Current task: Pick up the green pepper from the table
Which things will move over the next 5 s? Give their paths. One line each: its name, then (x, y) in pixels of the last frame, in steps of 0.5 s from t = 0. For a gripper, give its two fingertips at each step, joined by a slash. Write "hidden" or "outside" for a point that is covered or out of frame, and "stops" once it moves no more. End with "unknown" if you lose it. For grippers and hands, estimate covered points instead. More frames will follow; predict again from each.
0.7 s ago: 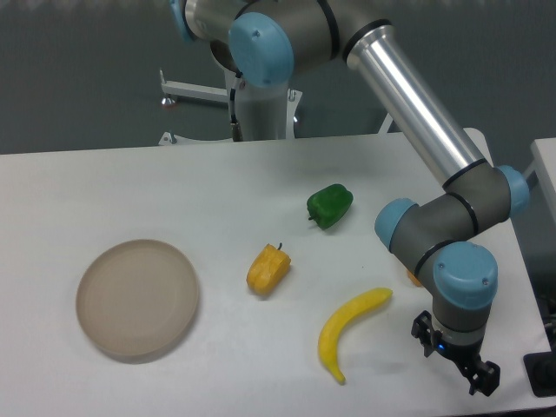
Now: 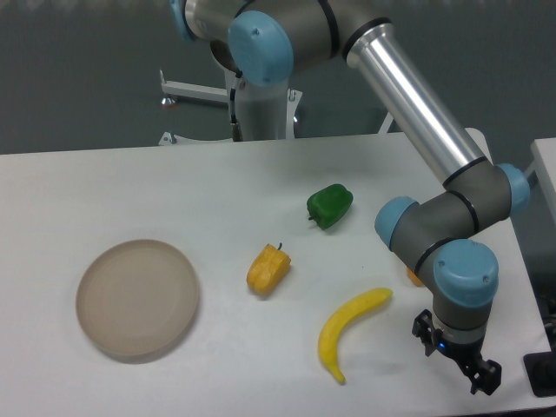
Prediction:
gripper: (475, 388)/(432, 353) (468, 370)/(426, 334) (413, 297)/(376, 261) (379, 223)/(345, 191) (375, 204)/(344, 173) (363, 204)/(332, 174) (352, 207)/(322, 177) (348, 211)/(318, 181) (348, 213)/(318, 184) (340, 210)/(322, 192) (347, 211)/(333, 197)

